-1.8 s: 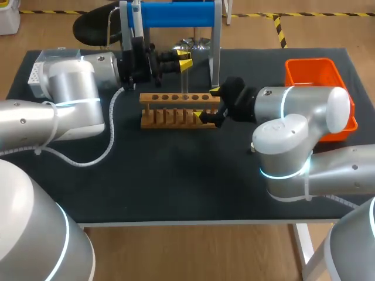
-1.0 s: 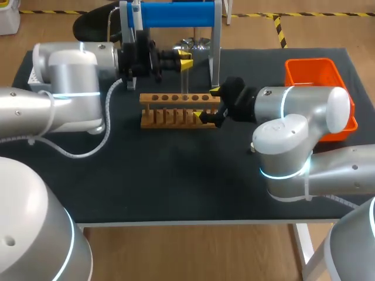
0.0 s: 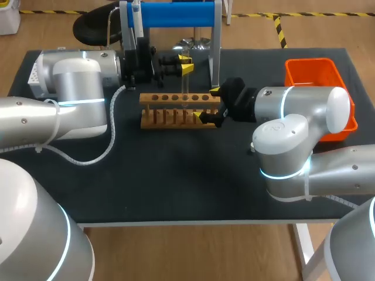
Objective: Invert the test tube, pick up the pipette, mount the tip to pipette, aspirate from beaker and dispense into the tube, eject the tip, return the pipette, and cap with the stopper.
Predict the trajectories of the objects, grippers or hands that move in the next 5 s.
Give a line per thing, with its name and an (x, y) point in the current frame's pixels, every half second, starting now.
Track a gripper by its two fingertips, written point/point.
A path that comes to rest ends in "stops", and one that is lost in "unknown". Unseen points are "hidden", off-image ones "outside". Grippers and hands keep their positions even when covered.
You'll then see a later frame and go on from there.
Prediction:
clear glass test tube: (185, 78) (185, 80) (186, 83) (186, 85) (186, 88) (186, 90) stops
robot's left gripper: (192, 61)/(193, 65) (192, 62)/(193, 66) (192, 65)/(194, 69) (192, 68)/(194, 72) (193, 70)/(194, 75) (193, 72)/(194, 76) (192, 73)/(194, 78) (193, 74)/(194, 78) (191, 68)/(196, 84) (163, 61)/(171, 78) (150, 62)/(161, 80)

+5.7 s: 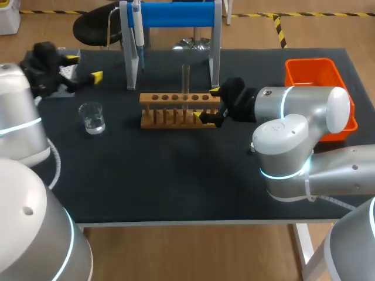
robot's left gripper: (79, 60)/(99, 73) (41, 78)/(66, 84) (38, 74)/(64, 78) (39, 72)/(65, 77) (39, 73)/(65, 77) (36, 71)/(62, 74) (40, 66)/(64, 71) (47, 63)/(63, 66) (48, 62)/(62, 65) (52, 63)/(63, 65) (53, 62)/(63, 64)

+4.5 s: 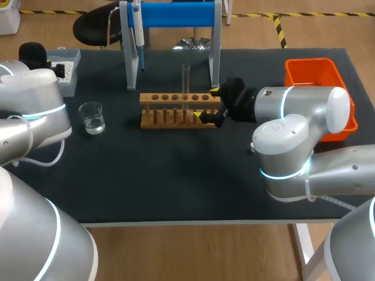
robot's left gripper: (52, 63)/(63, 65) (53, 62)/(63, 64) (55, 62)/(64, 64) (55, 62)/(63, 64) (55, 63)/(62, 64) (56, 62)/(62, 64) (56, 63)/(61, 64) (56, 63)/(60, 64) (58, 63)/(60, 64) (58, 61)/(59, 61) (57, 57)/(58, 57)

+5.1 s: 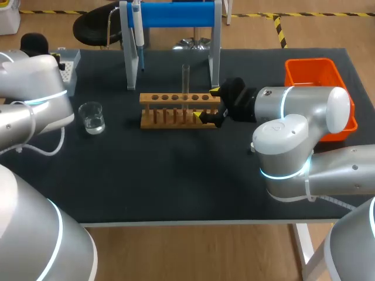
blue pipette tip: hidden hidden hidden hidden hidden (91, 64) (100, 65) (116, 66) (132, 68) (152, 74) (170, 82)
robot's left gripper: (57, 56)/(58, 56) (56, 51)/(58, 51) (58, 46)/(60, 47) (60, 46)/(62, 47) (65, 47)/(67, 48) (92, 53)/(94, 54) (90, 53)/(91, 55) (96, 54)/(97, 55) (128, 55)/(129, 56) (161, 66)/(161, 68) (177, 73)/(177, 75)

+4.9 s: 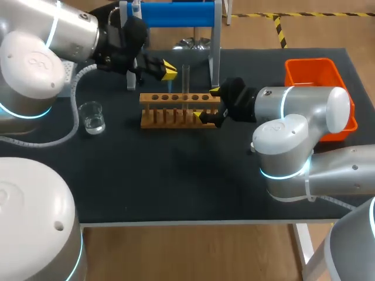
robot's right gripper: (194, 114)/(208, 95) (194, 114)/(208, 95) (196, 109)/(210, 89) (200, 106)/(208, 85) (200, 105)/(204, 82) (190, 102)/(192, 80) (182, 100)/(182, 77) (173, 99)/(173, 77) (167, 99)/(166, 78) (163, 97)/(163, 82) (162, 95)/(162, 86)

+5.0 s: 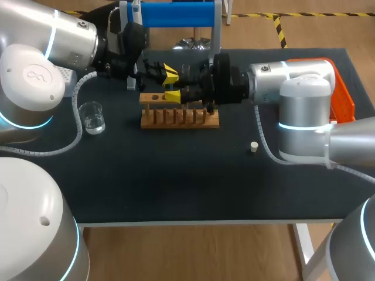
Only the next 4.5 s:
blue pipette tip: (171, 85) (171, 85) hidden hidden (190, 90) (229, 95) (250, 99) (272, 104) stops
robot's left gripper: (177, 76)/(177, 77) (178, 76)/(178, 78) (177, 76)/(178, 78) (176, 73)/(178, 80) (174, 66)/(181, 88) stops
robot's right gripper: (162, 95)/(162, 86) (163, 90)/(163, 88) (163, 89)/(163, 88) (163, 90)/(163, 89) (180, 94)/(180, 93) (222, 99)/(221, 98) (254, 107)/(253, 106) (262, 108)/(262, 107) stops

